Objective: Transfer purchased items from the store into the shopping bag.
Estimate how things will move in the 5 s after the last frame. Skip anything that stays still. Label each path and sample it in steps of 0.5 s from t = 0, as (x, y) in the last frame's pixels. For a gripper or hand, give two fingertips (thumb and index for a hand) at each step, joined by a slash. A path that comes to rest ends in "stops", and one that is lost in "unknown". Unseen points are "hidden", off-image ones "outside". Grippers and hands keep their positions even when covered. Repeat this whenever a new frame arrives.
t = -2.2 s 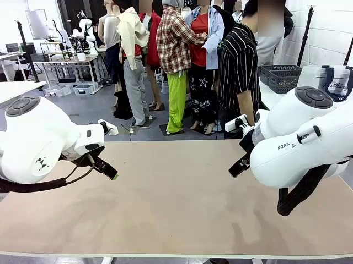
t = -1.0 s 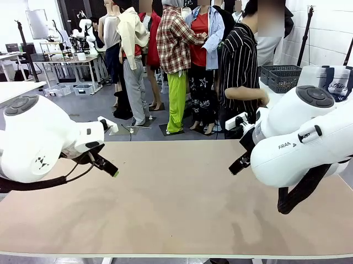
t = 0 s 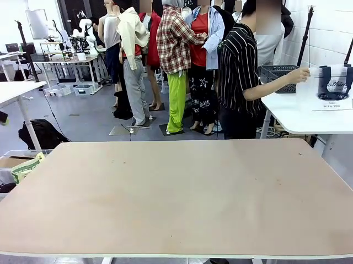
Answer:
white shopping bag with navy handles: (330, 88) (322, 83) (313, 78) (288, 68) (267, 69) (238, 84) (208, 98) (184, 113) (161, 142) (161, 147) (161, 153)
hand on the left: (307, 69)/(310, 71) (300, 70)/(303, 71) (293, 70)/(297, 71) (264, 67)/(268, 67) (240, 70)/(244, 71) (212, 76)/(216, 79) (185, 82)/(189, 87) outside (170, 112)/(164, 114) outside outside

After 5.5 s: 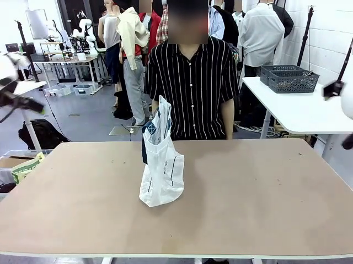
white shopping bag with navy handles: (162, 158) (162, 158) (162, 158) (162, 158) (162, 158) (162, 158) (162, 158) (162, 158) (162, 158) (163, 157) (165, 148)
dark gray plastic basket: (293, 81) (293, 81) (293, 81) (293, 81) (293, 81) (293, 81) (293, 81) (293, 81) (292, 82) (287, 84) (284, 85)
hand on the left: outside outside outside outside (228, 129)/(227, 135) outside outside outside outside (287, 87)/(294, 92) (289, 83)/(295, 88)
robot's left gripper: (44, 112)/(18, 105) (77, 98)/(55, 92) (89, 99)/(67, 94) (136, 83)/(118, 79) (144, 90)/(126, 86) (165, 100)/(149, 97) (165, 107)/(148, 104) (160, 114)/(143, 111) (162, 119)/(146, 116) (160, 120)/(149, 118) (153, 118)/(149, 118)
robot's right gripper: outside/(323, 96) (306, 88)/(278, 88) (287, 87)/(260, 88) (239, 90)/(213, 88) (236, 91)/(209, 90) (192, 113)/(164, 111) (180, 125)/(154, 122) (183, 130)/(157, 128) (184, 132)/(162, 131) (177, 134)/(169, 134) (180, 129)/(180, 129)

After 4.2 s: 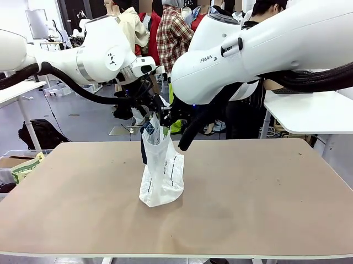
white shopping bag with navy handles: (162, 158) (163, 157) (167, 142) (161, 135) (163, 141) (164, 147) stops
dark gray plastic basket: (291, 82) (284, 86) (284, 85) (282, 77) (275, 84) (267, 90) (260, 102) (252, 116) (251, 136) (254, 160) (254, 163)
brown cardboard sheet: hidden hidden hidden hidden hidden hidden hidden (239, 125) (241, 140) (243, 165) (243, 168)
yellow tape measure: hidden hidden hidden hidden hidden hidden hidden (256, 119) (256, 131) (256, 150) (255, 155)
hand on the left: outside (287, 87)/(294, 92) (290, 81)/(296, 85) (287, 75)/(293, 78) outside outside outside outside outside (217, 150)/(218, 160) (217, 151)/(219, 163)
hand on the right: outside outside outside outside outside outside outside (268, 103)/(273, 111) (268, 113)/(276, 123) (269, 130)/(280, 142) (269, 136)/(281, 148)
robot's left gripper: (162, 120)/(147, 117) (158, 121)/(151, 119) (146, 115)/(146, 115) (128, 114)/(128, 114) (134, 124)/(134, 124) stops
robot's right gripper: (181, 134)/(165, 133) (175, 133)/(172, 133) (188, 124)/(188, 124) (203, 129)/(202, 129) (201, 138)/(201, 138) stops

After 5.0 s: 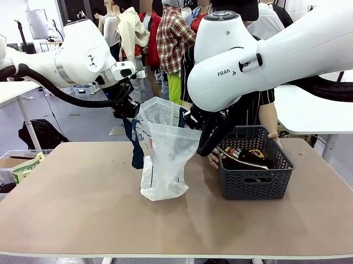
brown cardboard sheet: (243, 168) (243, 168) (243, 168) (243, 168) (243, 168) (248, 155) (233, 98) (167, 76) hidden hidden hidden
black and yellow tool case: (255, 161) (255, 161) (255, 161) (255, 161) (255, 161) hidden (255, 161) (255, 162) (255, 162) (254, 162) (248, 164)
hand on the left: (217, 151)/(219, 163) (217, 151)/(219, 163) (216, 151)/(219, 163) (216, 150)/(218, 162) (233, 142)/(231, 151) (245, 134)/(240, 141) outside (179, 68)/(173, 65) (219, 112)/(219, 116) (260, 156)/(264, 167) (257, 162)/(256, 169)

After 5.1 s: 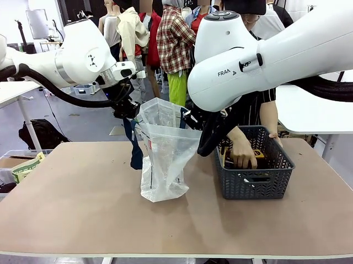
black and yellow tool case: (247, 164) hidden (172, 84) hidden hidden hidden hidden hidden hidden hidden hidden
hand on the left: (256, 163)/(254, 169) outside (180, 84)/(168, 73) (178, 85)/(168, 90) (240, 146)/(234, 150) (247, 148)/(240, 152) (188, 115)/(179, 117) (208, 129)/(199, 136) (253, 162)/(247, 174) (254, 171)/(250, 181) outside

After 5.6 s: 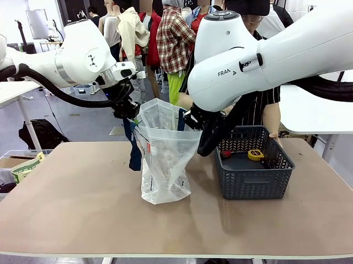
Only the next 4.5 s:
black marker pens: hidden (180, 89) (168, 119) hidden hidden hidden hidden hidden hidden hidden
red-handled screwdriver: (231, 153) (231, 153) (231, 153) (231, 153) (231, 153) (232, 153) (236, 154) (240, 155) (237, 156) (235, 156)
yellow tape measure: (255, 155) (255, 155) (255, 155) (255, 155) (255, 155) (255, 155) (254, 157) (252, 160) (249, 159) (248, 156)
yellow utility knife: hidden hidden hidden hidden hidden (225, 143) (231, 145) (236, 147) (235, 149) (232, 148)
hand on the left: outside (180, 92)/(178, 98) (170, 115)/(163, 120) outside (233, 160)/(228, 167) (242, 147)/(237, 151) (246, 152)/(246, 157) (250, 156)/(255, 163) (250, 156)/(256, 164) (249, 153)/(254, 159)

